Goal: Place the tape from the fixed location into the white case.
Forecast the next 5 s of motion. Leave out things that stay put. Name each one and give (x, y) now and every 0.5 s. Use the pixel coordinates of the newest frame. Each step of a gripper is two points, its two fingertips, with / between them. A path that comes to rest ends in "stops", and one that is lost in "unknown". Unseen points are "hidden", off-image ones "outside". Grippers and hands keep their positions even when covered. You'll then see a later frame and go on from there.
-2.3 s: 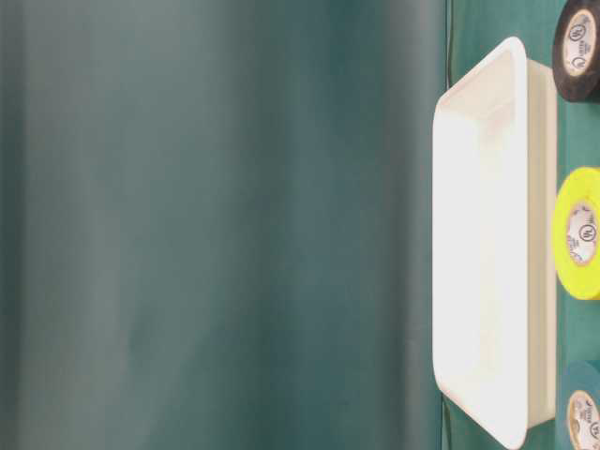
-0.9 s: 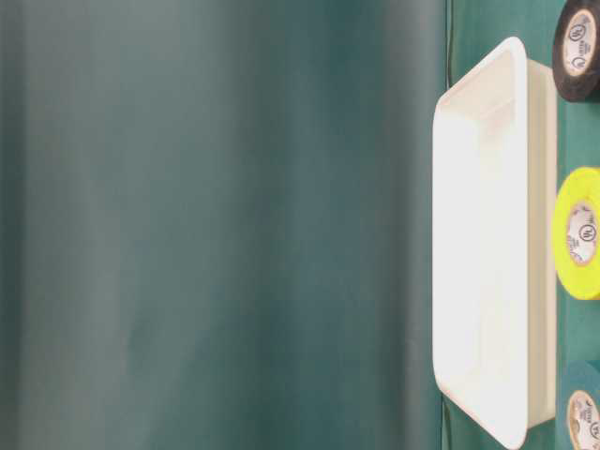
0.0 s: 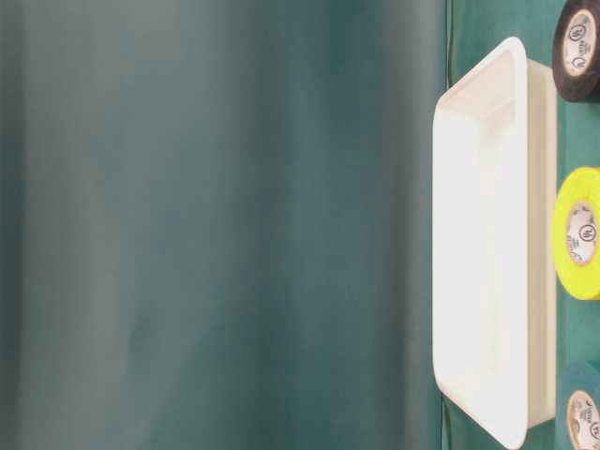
robot's left gripper: outside outside (151, 407)/(116, 435) (142, 231)/(106, 216) (133, 119)/(97, 78) (157, 54)/outside (170, 58)/(145, 2) (218, 57)/(203, 3) (267, 65)/(266, 17) (259, 53)/(258, 11) (259, 54)/(259, 11)

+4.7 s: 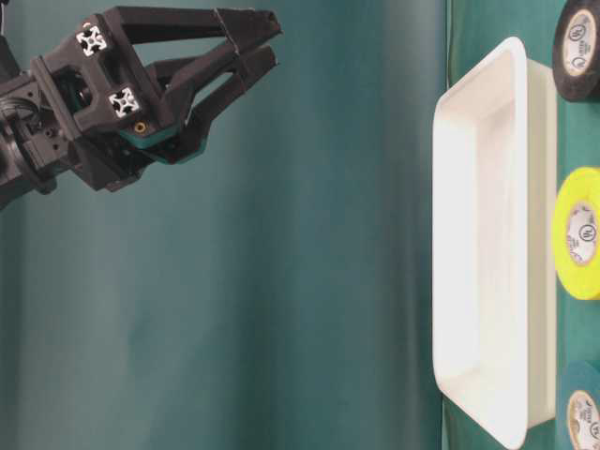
robot's left gripper: (259, 54)/(259, 11) (259, 54)/(259, 11) (257, 28)/(279, 27) (253, 4)/(290, 37) (258, 4)/(296, 37) (375, 22)/(440, 59) (439, 36)/(513, 71) (514, 38)/outside (574, 39)/outside (575, 34)/outside outside

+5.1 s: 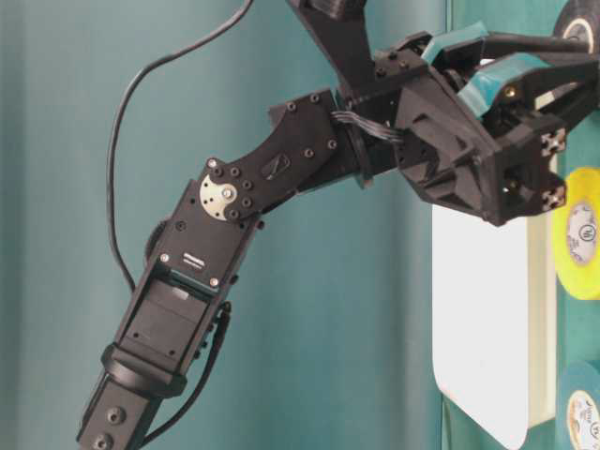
black tape roll: (584, 53) (584, 53) (569, 47) (440, 36) (286, 24) (220, 19) (205, 19) (207, 28) (212, 56) (219, 96) (228, 169)
robot's left gripper: outside outside outside (394, 21)/(409, 29) (251, 15)/(260, 24) (177, 7)/(183, 15) (177, 8)/(183, 16) (177, 8)/(183, 16) (196, 60)/(202, 65) (203, 85)/(208, 89) (219, 146)/(223, 151)

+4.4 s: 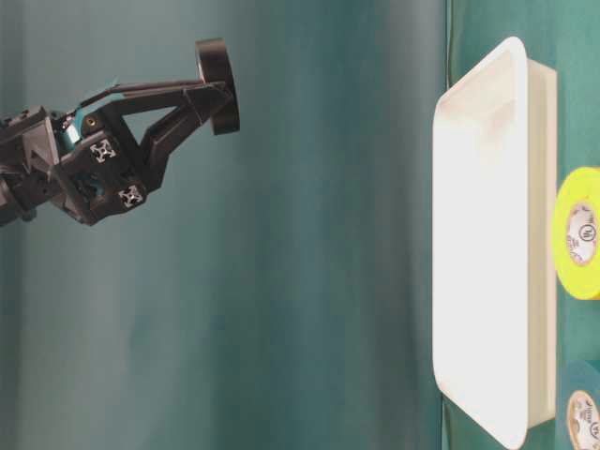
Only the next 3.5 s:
black tape roll: (217, 86) (227, 159) (236, 232) (257, 243) (305, 245) (406, 247) (466, 259) (478, 262)
robot's left gripper: (202, 85)/(207, 88) (213, 132)/(218, 137) (224, 231)/(228, 237) (228, 239)/(232, 244) (282, 244)/(288, 250) (421, 243)/(431, 248) (472, 258)/(483, 261) (477, 257)/(489, 261)

